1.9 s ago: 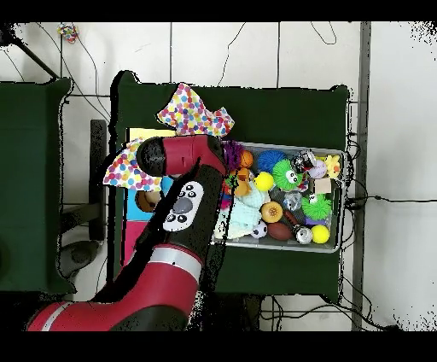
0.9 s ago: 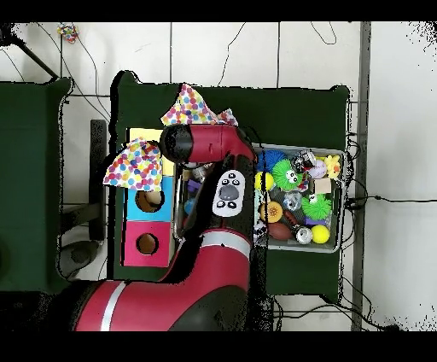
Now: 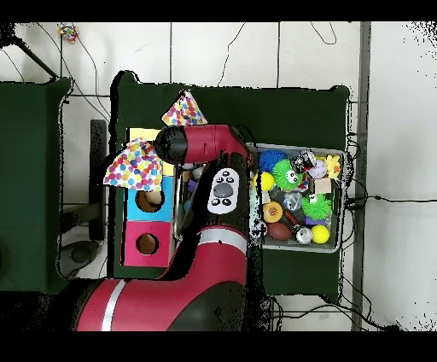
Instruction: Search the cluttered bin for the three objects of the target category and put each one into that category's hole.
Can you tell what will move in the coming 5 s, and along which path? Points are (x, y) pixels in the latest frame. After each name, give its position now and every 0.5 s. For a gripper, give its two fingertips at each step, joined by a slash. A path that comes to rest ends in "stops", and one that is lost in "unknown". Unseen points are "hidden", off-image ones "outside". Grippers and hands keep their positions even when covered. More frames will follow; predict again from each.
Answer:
polka-dot cloth: (190, 120) (190, 120) (190, 119) (192, 116) (191, 112) stops
gripper: (201, 148)/(213, 149) (203, 148)/(209, 148) (205, 147)/(205, 147) (203, 147)/(203, 147) (194, 138)/(194, 138) (167, 121)/(167, 121) (160, 115)/(160, 115) (168, 131)/(168, 131) (172, 130)/(172, 130) (168, 126)/(168, 126) (145, 116)/(145, 116)

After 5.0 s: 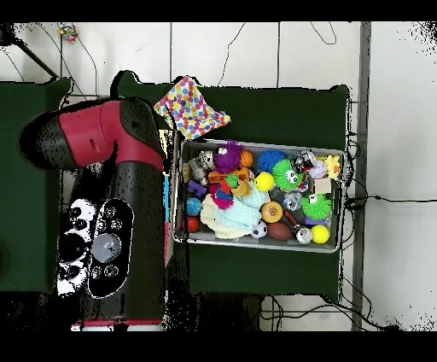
gripper: (145, 116)/(145, 116) (148, 113)/(148, 113) (160, 119)/(160, 119) (165, 131)/(165, 131) (175, 135)/(175, 135) (183, 131)/(183, 131) (171, 118)/(171, 118) (169, 114)/(169, 114) (191, 110)/(191, 110) (177, 111)/(177, 111) (155, 120)/(155, 120)

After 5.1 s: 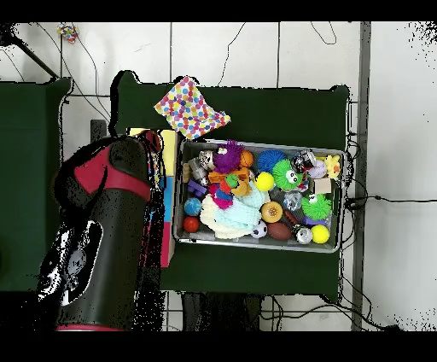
gripper: (161, 131)/(161, 131) (178, 148)/(178, 148) (175, 148)/(175, 148) (162, 157)/(162, 157) (183, 155)/(183, 155) (182, 162)/(182, 162) (142, 168)/(142, 168) (110, 168)/(110, 168) (104, 186)/(104, 186) (116, 215)/(116, 215) (106, 213)/(106, 213)

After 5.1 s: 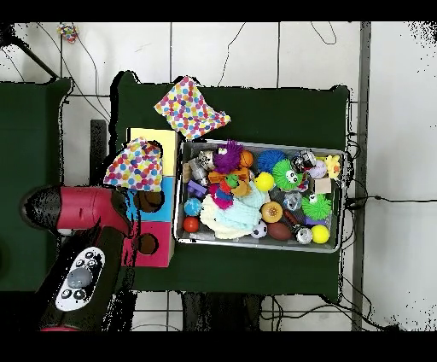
gripper: (106, 212)/(106, 212) (113, 183)/(113, 183) (126, 158)/(126, 158) (136, 153)/(136, 153) (147, 146)/(147, 146) (160, 146)/(160, 146) (165, 153)/(165, 153) (155, 167)/(155, 167) (154, 161)/(154, 161) (169, 159)/(169, 159) (173, 156)/(173, 156)

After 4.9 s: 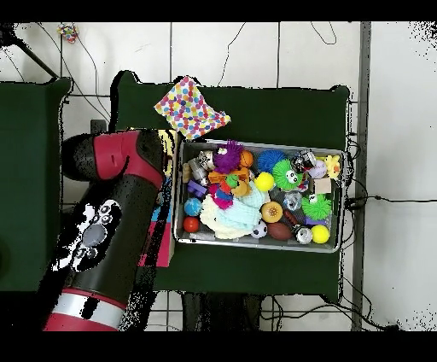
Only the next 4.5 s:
polka-dot cloth: (134, 158) (135, 157) (135, 156) (134, 152) (132, 149) stops
gripper: (173, 156)/(173, 156) (168, 154)/(168, 154) (169, 158)/(169, 158) (167, 163)/(167, 163) (146, 169)/(146, 169) (126, 171)/(126, 171) (121, 167)/(121, 167) (136, 148)/(136, 148) (159, 131)/(159, 131) (153, 130)/(153, 130)

